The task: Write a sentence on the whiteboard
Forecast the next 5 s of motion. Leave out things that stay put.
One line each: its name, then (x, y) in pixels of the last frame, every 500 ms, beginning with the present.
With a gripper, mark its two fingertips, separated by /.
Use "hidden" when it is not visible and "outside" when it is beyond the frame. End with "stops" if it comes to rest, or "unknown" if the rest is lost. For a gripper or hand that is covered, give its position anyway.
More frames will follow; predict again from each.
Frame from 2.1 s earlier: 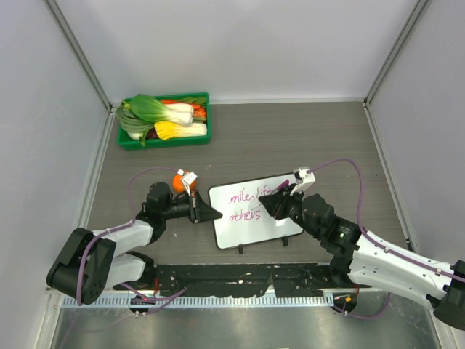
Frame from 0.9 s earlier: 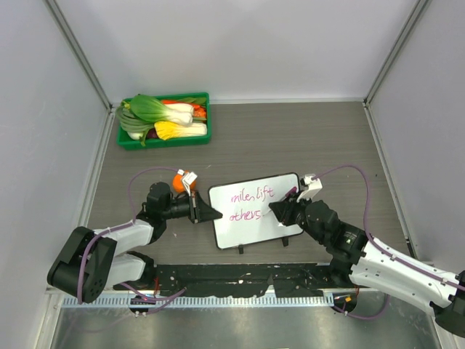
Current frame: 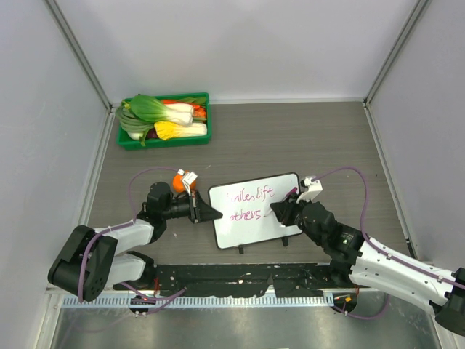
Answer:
marker with magenta cap: (280, 201) (279, 201) (280, 198) (283, 196) (282, 197) (281, 198) (289, 196) (294, 192) (291, 190) (288, 188) (288, 188)
robot's left gripper: (220, 214)/(221, 214) (220, 214)/(221, 214) (220, 214)/(221, 214) (220, 214)/(221, 214) (220, 214)/(221, 214) (220, 214)/(220, 214) (220, 214)/(220, 214) (217, 213)/(219, 213) (204, 205)/(215, 207) (190, 202)/(206, 202) (215, 220)/(234, 225)
robot's right gripper: (273, 204)/(276, 204) (272, 204)/(275, 203) (271, 201)/(274, 201) (274, 198)/(277, 197) (273, 200)/(276, 200) (270, 200)/(273, 200) (281, 200)/(284, 200) (285, 196)/(288, 196) (282, 195)/(285, 195) (278, 192)/(281, 191) (278, 192)/(280, 191)

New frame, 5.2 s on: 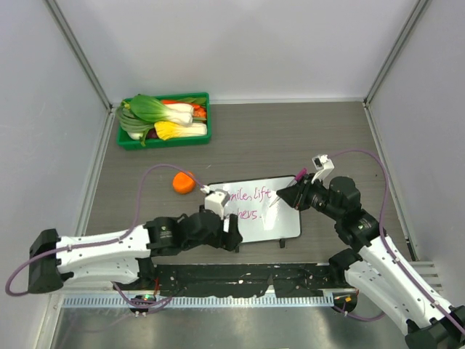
small whiteboard: (254, 210) (254, 210) (254, 210) (254, 209) (259, 202) (261, 185) (259, 169) stops
marker with magenta cap: (288, 188) (288, 188) (288, 188) (288, 188) (288, 188) (289, 188) (290, 188) (290, 189) (289, 191) (289, 199) (292, 209)
robot's left gripper: (223, 230)/(242, 237) (231, 251)/(249, 257) (229, 251)/(243, 254) (233, 245)/(240, 246) (238, 237)/(240, 238) (241, 218)/(243, 218) (241, 204)/(243, 204) (235, 209)/(251, 210) (229, 226)/(254, 231) (220, 206)/(245, 210) (203, 188)/(227, 190)
robot's right gripper: (278, 192)/(281, 191) (279, 191)/(281, 191) (279, 191)/(281, 191) (279, 192)/(281, 191) (279, 192)/(281, 191) (280, 192)/(282, 191) (280, 192)/(282, 192) (280, 192)/(282, 192) (280, 196)/(282, 195) (281, 203)/(283, 203) (283, 218)/(286, 219)

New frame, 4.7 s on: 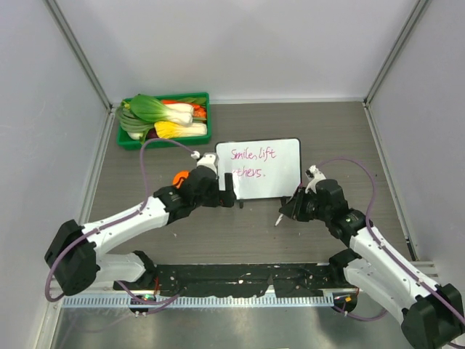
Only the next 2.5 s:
marker with magenta cap: (289, 204) (294, 213) (293, 221) (292, 225) stops
robot's left gripper: (212, 195)/(236, 197) (198, 190)/(222, 191) (196, 193)/(220, 194) (192, 194)/(216, 193) (178, 195)/(204, 192) (172, 190)/(197, 185)
robot's right gripper: (281, 210)/(284, 211) (286, 218)/(289, 219) (281, 213)/(297, 219) (281, 206)/(299, 212) (284, 192)/(302, 196) (282, 182)/(303, 187)

